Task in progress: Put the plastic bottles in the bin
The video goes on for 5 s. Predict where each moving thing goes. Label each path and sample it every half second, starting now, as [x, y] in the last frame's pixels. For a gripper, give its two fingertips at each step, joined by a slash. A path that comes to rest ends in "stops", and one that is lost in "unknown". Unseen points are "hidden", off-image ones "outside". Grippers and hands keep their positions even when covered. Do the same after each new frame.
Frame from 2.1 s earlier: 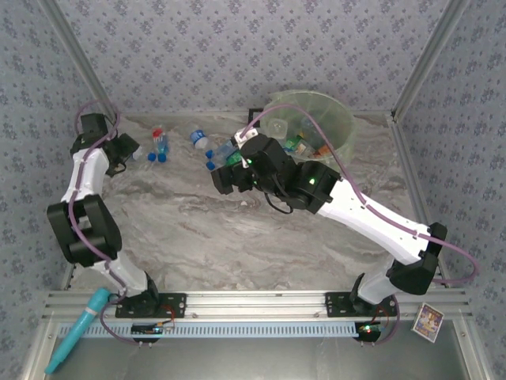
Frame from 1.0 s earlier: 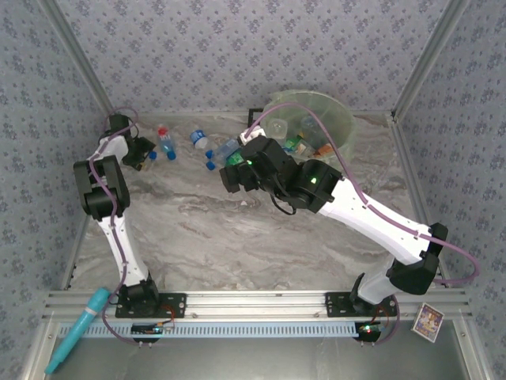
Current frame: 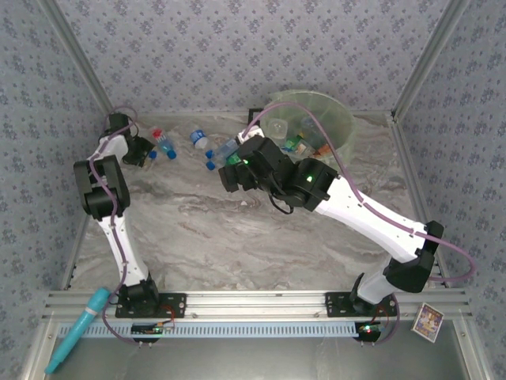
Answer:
clear bottle with blue and white label: [136, 147] [141, 136] [179, 129] [211, 136] [236, 149] [244, 153] [260, 143] [309, 110] [323, 100] [316, 123] [314, 134]
robot's left gripper: [144, 160]/[148, 150] [133, 151]/[139, 141] [176, 150]/[187, 146] [209, 164]/[221, 166] [223, 172]/[235, 178] [228, 174]/[239, 181] [216, 164]/[245, 181] [202, 160]/[234, 173] [197, 160]/[231, 169] [189, 160]/[222, 167] [186, 161]/[220, 167]
robot's right gripper: [227, 171]/[260, 158] [229, 168]/[262, 156] [264, 134]/[294, 132] [248, 127]/[273, 127] [233, 134]/[256, 135] [233, 141]/[251, 143] [246, 131]/[262, 134] [310, 88]/[330, 92] [316, 79]/[337, 81] [307, 105]/[327, 105] [299, 115]/[326, 115]

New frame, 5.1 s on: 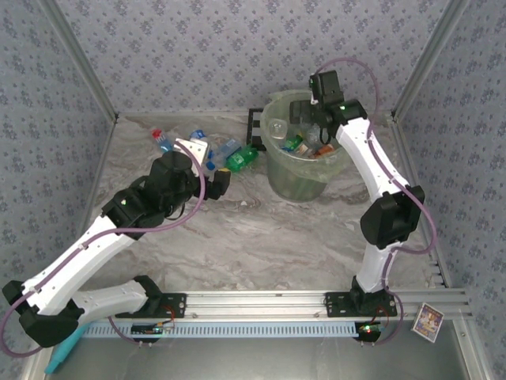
green bottle with yellow cap: [240, 160] [240, 160] [240, 160] [240, 160] [240, 160] [240, 159] [236, 151] [233, 135] [240, 130] [250, 132] [260, 127]
robot's left gripper: [185, 162]/[219, 167] [171, 166]/[204, 164] [186, 173]/[208, 170] [204, 169]/[221, 170] [215, 168]/[229, 171] [222, 174]/[229, 176] [214, 172]/[221, 173] [211, 157]/[219, 158] [218, 153]/[225, 156] [222, 151]/[230, 155] [225, 152]/[232, 156]
robot's right gripper: [298, 111]/[328, 111] [298, 91]/[332, 91] [301, 111]/[337, 108] [315, 127]/[351, 125] [318, 131]/[355, 130] [317, 133]/[354, 132] [309, 134]/[344, 133] [271, 128]/[298, 127] [246, 119]/[268, 122] [243, 119]/[260, 124] [247, 116]/[259, 122]

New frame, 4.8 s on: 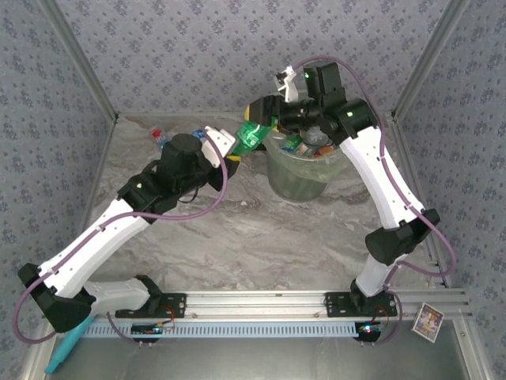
green bottle with yellow cap: [254, 132] [269, 120] [306, 105] [307, 115] [301, 124] stops
robot's left gripper: [224, 152]/[231, 156] [212, 145]/[242, 161] [199, 142]/[232, 154] [188, 146]/[222, 157] [181, 148]/[215, 158] [179, 152]/[214, 162] [163, 159]/[197, 160] [172, 174]/[194, 167] [175, 161]/[195, 152] [162, 159]/[178, 149] [160, 159]/[171, 152]
robot's right gripper: [247, 116]/[260, 122] [259, 108]/[270, 114] [312, 82]/[329, 87] [306, 95]/[324, 95] [290, 114]/[308, 113] [286, 112]/[313, 112] [292, 91]/[325, 92] [278, 108]/[314, 104] [282, 119]/[320, 114] stops

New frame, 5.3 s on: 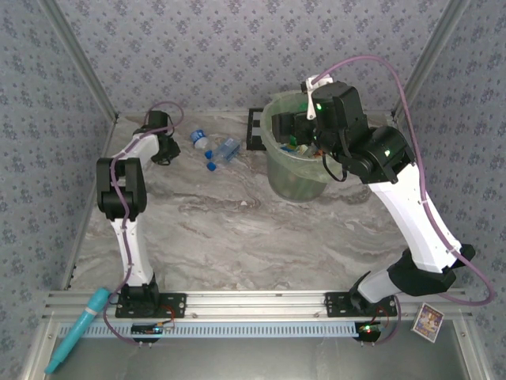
clear bottle with red and blue label: hidden [153, 129] [191, 121] [233, 129] [252, 135] [259, 135] [296, 125] [335, 113] [337, 109] [327, 108] [324, 111]
robot's left gripper: [163, 157]/[169, 154] [156, 153]/[162, 150] [183, 147]/[190, 146] [218, 156]/[225, 158] [229, 158]/[236, 162] [231, 158]/[241, 164] [218, 151]/[249, 167] [201, 151]/[234, 160] [190, 155]/[223, 160] [170, 162]/[203, 165] [169, 165]/[202, 168]
robot's right gripper: [280, 119]/[317, 113] [276, 121]/[313, 114] [266, 120]/[300, 114] [256, 108]/[283, 110] [246, 112]/[267, 116] [260, 118]/[271, 120] [304, 98]/[317, 102] [342, 93]/[360, 95] [338, 88]/[355, 88] [322, 92]/[337, 91] [316, 104]/[330, 104]

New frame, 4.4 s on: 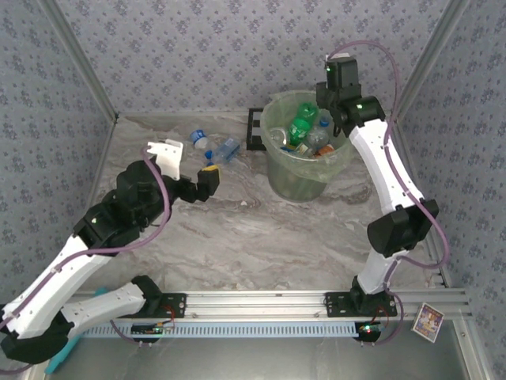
green bottle with yellow cap: [302, 124] [299, 124] [297, 124] [294, 123] stops
clear bottle with red and blue label: [328, 108] [325, 111] [322, 114] [319, 115] [316, 123] stops
robot's left gripper: [175, 160]/[208, 163] [168, 164]/[202, 166] [168, 166]/[202, 168] [166, 168]/[199, 169] [162, 169]/[195, 170] [162, 169]/[195, 169] [164, 168]/[197, 169] [165, 173]/[196, 168] [174, 175]/[201, 167] [179, 175]/[204, 167] [194, 168]/[216, 164]
robot's right gripper: [326, 89]/[341, 88] [317, 100]/[331, 99] [317, 103]/[332, 104] [319, 92]/[333, 93] [313, 103]/[328, 105] [312, 96]/[337, 98] [316, 88]/[338, 89] [293, 99]/[325, 98] [310, 99]/[345, 98] [315, 110]/[351, 110] [310, 113]/[346, 112]

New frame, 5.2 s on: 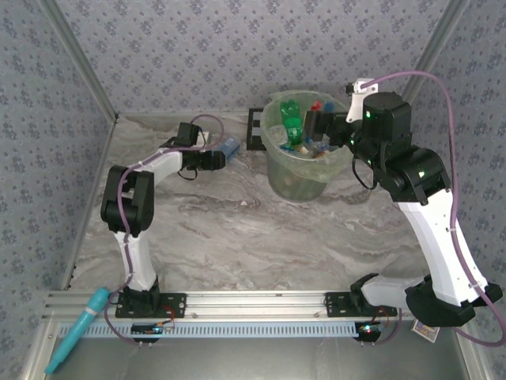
clear bottle with pale blue label: [225, 153] [226, 152] [226, 152] [227, 149] [230, 136] [240, 140] [248, 148] [252, 148] [260, 145] [284, 140] [308, 135]
robot's left gripper: [201, 164]/[220, 161] [215, 167]/[231, 166] [218, 170]/[227, 169] [214, 167]/[221, 167] [214, 157]/[222, 157] [224, 163]/[233, 166] [230, 169]/[238, 173] [232, 168]/[240, 172] [237, 166]/[247, 171] [225, 158]/[255, 171] [202, 155]/[233, 160]
robot's right gripper: [312, 114]/[348, 114] [314, 114]/[351, 114] [313, 114]/[350, 113] [308, 115]/[345, 114] [280, 113]/[314, 109] [255, 114]/[280, 113] [251, 123]/[274, 125] [249, 125]/[266, 128] [259, 124]/[271, 126] [305, 103]/[321, 107] [326, 103]/[345, 105]

